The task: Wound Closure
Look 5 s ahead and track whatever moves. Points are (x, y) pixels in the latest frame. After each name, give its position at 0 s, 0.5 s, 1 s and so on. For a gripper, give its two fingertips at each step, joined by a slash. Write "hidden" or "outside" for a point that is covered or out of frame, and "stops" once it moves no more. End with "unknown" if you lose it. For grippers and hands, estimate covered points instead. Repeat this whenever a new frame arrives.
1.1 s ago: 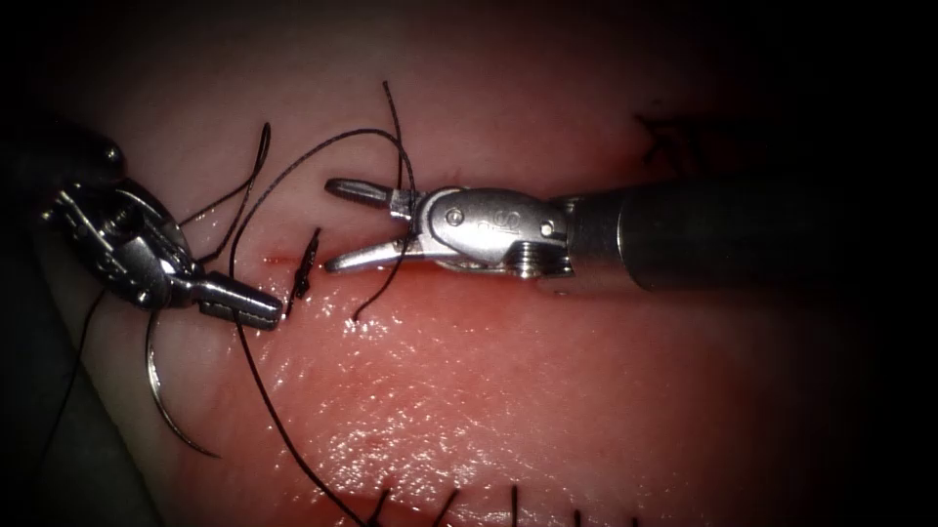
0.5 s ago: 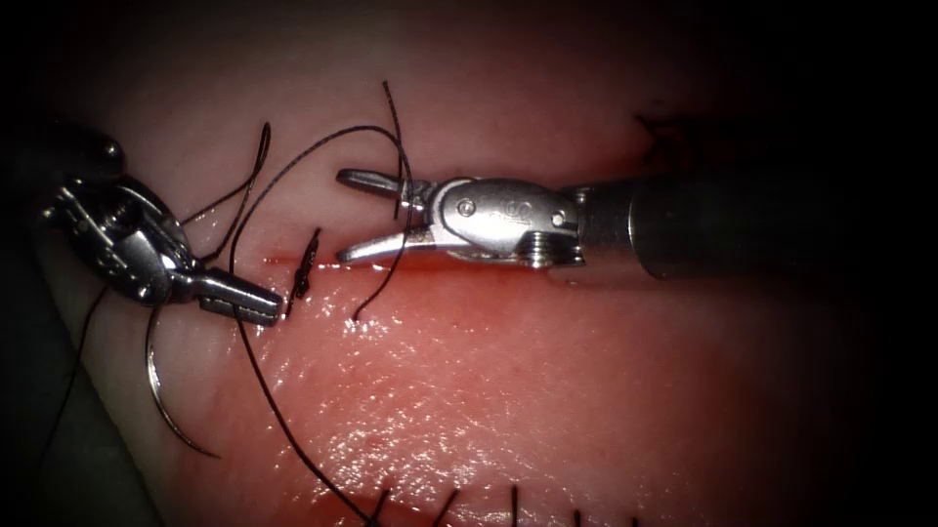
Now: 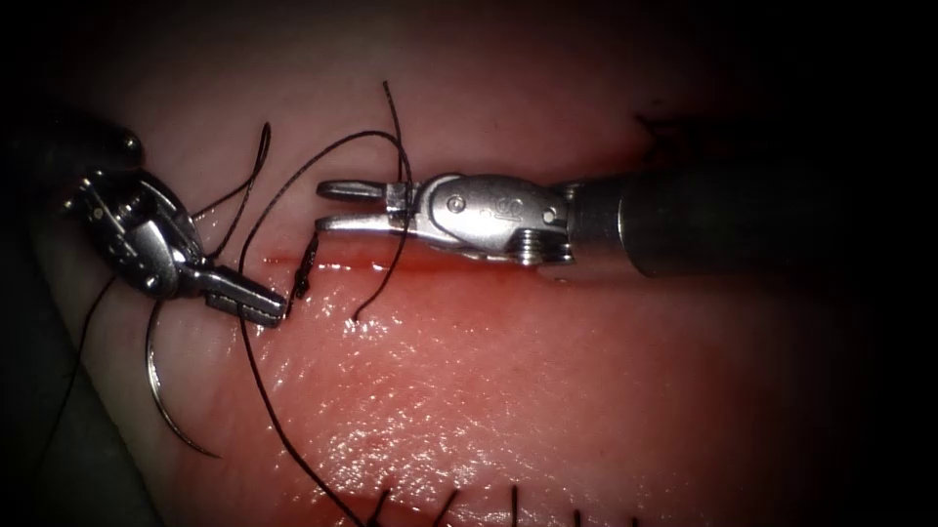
black suture thread: (309, 278) (319, 281) (332, 282) (337, 286) (340, 297) (366, 305) (375, 309) (384, 313) (384, 305) stops
left gripper: (287, 306)/(278, 324) (300, 302)/(293, 319) (334, 328)/(326, 347) (346, 338)/(337, 357) (337, 319)/(329, 339) (344, 253)/(340, 271) (352, 235)/(349, 253) (359, 217)/(357, 234) (350, 214)/(347, 231) (347, 240)/(344, 258) (359, 268)/(357, 285)
right gripper: (318, 189)/(317, 225) (293, 179)/(292, 214) (288, 130)/(278, 187) (280, 133)/(259, 213) (276, 173)/(259, 253) (286, 201)/(277, 281) (289, 244)/(297, 324) (293, 287)/(316, 368) (327, 250)/(356, 332) (343, 211)/(362, 274) (344, 194)/(343, 250)

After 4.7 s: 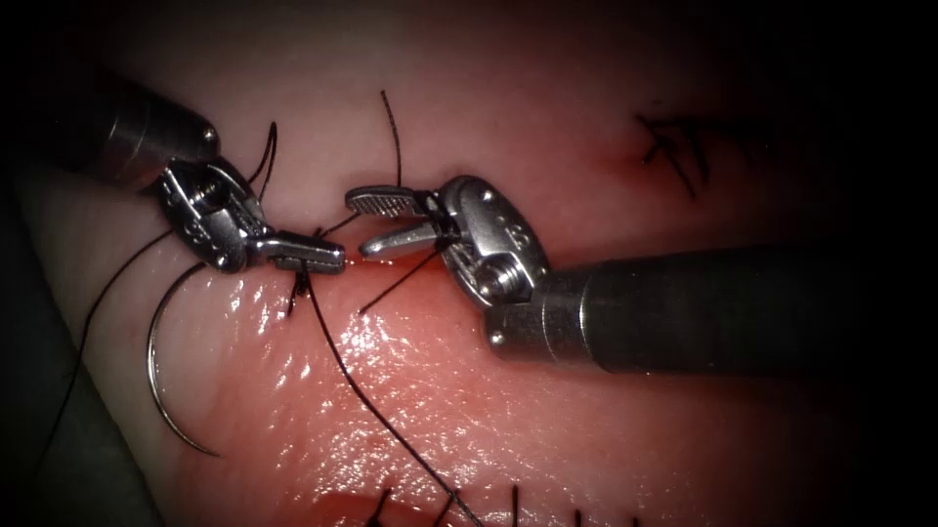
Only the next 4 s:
black suture thread: (375, 300) (390, 303) (404, 305) (418, 305) (426, 296) (433, 286) (440, 278) (437, 275) (434, 293)
left gripper: (344, 253)/(342, 271) (369, 278)/(367, 294) (391, 295)/(390, 311) (401, 280)/(401, 296) (405, 259)/(405, 275) (410, 239)/(410, 254) (413, 221)/(413, 236) (406, 218)/(406, 234) (390, 252)/(390, 268)
right gripper: (347, 198)/(361, 250) (342, 191)/(332, 250) (344, 184)/(314, 245) (366, 172)/(335, 224) (380, 156)/(347, 200) (395, 140)/(359, 177) (406, 126)/(368, 155) (393, 132)/(352, 160) (385, 132)/(378, 139)

